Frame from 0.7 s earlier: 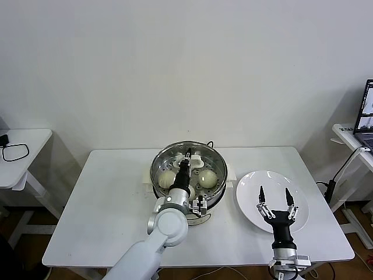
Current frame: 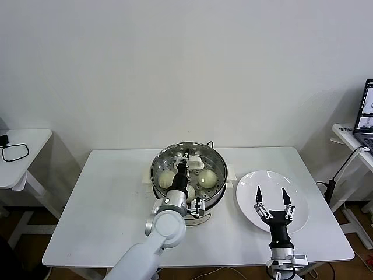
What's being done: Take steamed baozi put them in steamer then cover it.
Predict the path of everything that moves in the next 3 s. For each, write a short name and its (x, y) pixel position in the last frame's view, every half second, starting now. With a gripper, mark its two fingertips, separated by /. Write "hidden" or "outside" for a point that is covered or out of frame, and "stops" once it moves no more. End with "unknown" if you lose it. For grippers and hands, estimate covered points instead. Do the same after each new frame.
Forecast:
robot's left gripper: (192, 148)/(192, 151) (186, 146)/(188, 159) (166, 149)/(181, 166) (128, 153)/(156, 163) (116, 169)/(143, 175) (113, 175)/(141, 180) unknown

